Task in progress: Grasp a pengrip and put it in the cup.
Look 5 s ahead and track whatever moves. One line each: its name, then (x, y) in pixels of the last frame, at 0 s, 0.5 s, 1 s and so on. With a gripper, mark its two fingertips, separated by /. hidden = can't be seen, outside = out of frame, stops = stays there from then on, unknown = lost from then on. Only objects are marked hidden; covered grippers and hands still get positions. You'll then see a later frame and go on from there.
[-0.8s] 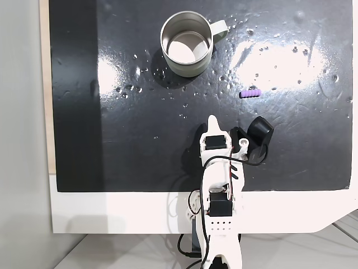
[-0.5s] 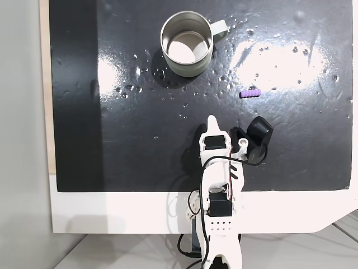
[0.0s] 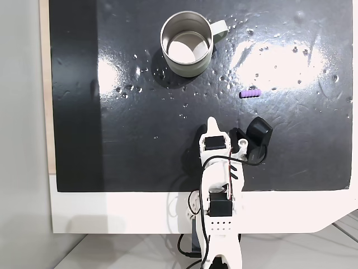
gripper: (217, 120)/(217, 120) (222, 125)/(222, 125) (222, 117)/(222, 117) (232, 107)/(232, 107) (242, 97)/(242, 91) (252, 94)/(252, 75) (252, 101)/(252, 83) (256, 101)/(256, 100) (222, 87)/(222, 86) (193, 56)/(193, 55) (180, 43)/(180, 42)

